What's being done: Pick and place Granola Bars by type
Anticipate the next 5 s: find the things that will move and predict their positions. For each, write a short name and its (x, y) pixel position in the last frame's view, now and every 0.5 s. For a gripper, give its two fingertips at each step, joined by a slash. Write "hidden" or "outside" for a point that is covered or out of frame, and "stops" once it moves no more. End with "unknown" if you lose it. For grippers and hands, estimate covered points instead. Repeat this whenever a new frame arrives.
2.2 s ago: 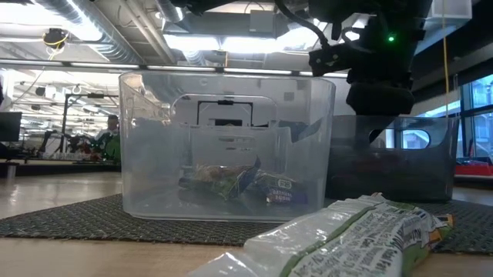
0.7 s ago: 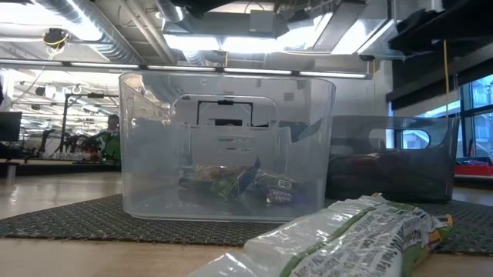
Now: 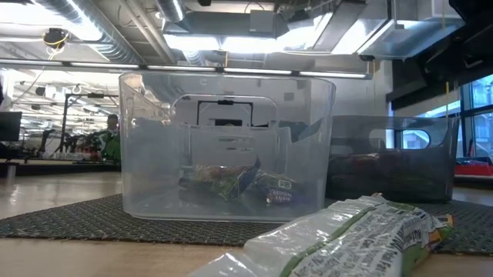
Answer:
robot's left gripper: outside outside outside (350, 5)/outside (380, 33)/outside (356, 36)/outside (360, 4)/outside outside (191, 33)/outside (143, 23)/outside (160, 24)/outside
robot's right gripper: (470, 44)/(429, 64) (471, 48)/(429, 64) (471, 48)/(429, 64) (473, 54)/(430, 69) (474, 59)/(431, 73) (474, 59)/(431, 73) (475, 62)/(432, 75) (474, 61)/(432, 77) (473, 60)/(433, 78) (469, 33)/(427, 53) outside

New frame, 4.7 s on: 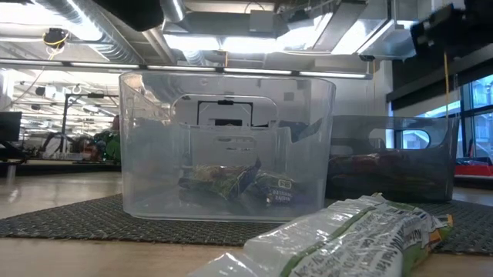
green and white granola bar: (339, 245) (339, 245) (339, 245) (339, 245) (339, 245) (319, 238) (294, 229) (298, 216) (303, 204) (344, 170) (411, 124)
clear plastic bin: (226, 145) (226, 145) (226, 145) (226, 145) (226, 145) (225, 145) (224, 145) (220, 146) (216, 147) stops
robot's left gripper: (156, 22)/outside (174, 22)/outside (199, 18)/outside (218, 22)/outside (221, 21)/outside (222, 21)/outside (222, 21)/outside (222, 21)/outside (221, 21)/outside outside outside
robot's right gripper: (480, 10)/(431, 33) outside outside outside (491, 163)/(351, 139) (432, 163)/(326, 144) (401, 211)/(316, 176) (399, 242)/(327, 205) (374, 218)/(333, 199) (460, 151)/(404, 142) (479, 113)/(444, 104)

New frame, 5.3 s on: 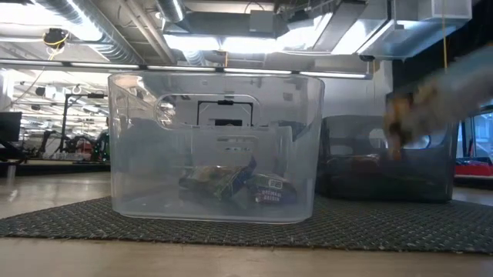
green and white granola bar: (451, 95) (389, 14) hidden hidden hidden (302, 18) (268, 72) (240, 116) (234, 125) hidden hidden
robot's left gripper: outside outside (370, 5)/outside outside outside outside (280, 91)/(286, 92) (242, 136)/(248, 136) (240, 138)/(247, 139) (237, 114)/(249, 117) (297, 24)/(304, 15)
robot's right gripper: outside/(474, 81) outside outside outside outside (484, 16)/(452, 14) (481, 58)/(457, 51) (473, 102)/(455, 91) (471, 106)/(453, 95) (480, 102)/(456, 95) outside/(462, 48)

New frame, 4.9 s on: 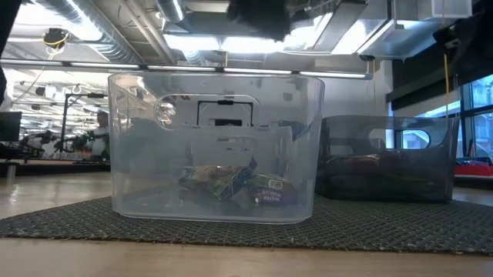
robot's left gripper: (277, 48)/(285, 45) outside outside outside (149, 33)/(145, 20) (141, 45)/(137, 33) (144, 48)/(141, 38) (146, 58)/(143, 48) (145, 75)/(143, 66) stops
robot's right gripper: (491, 62)/(457, 71) outside/(484, 26) outside/(483, 22) outside/(483, 25) outside/(466, 14) outside/(458, 30) (462, 23)/(431, 40) (429, 36)/(408, 50) (411, 56)/(395, 66) stops

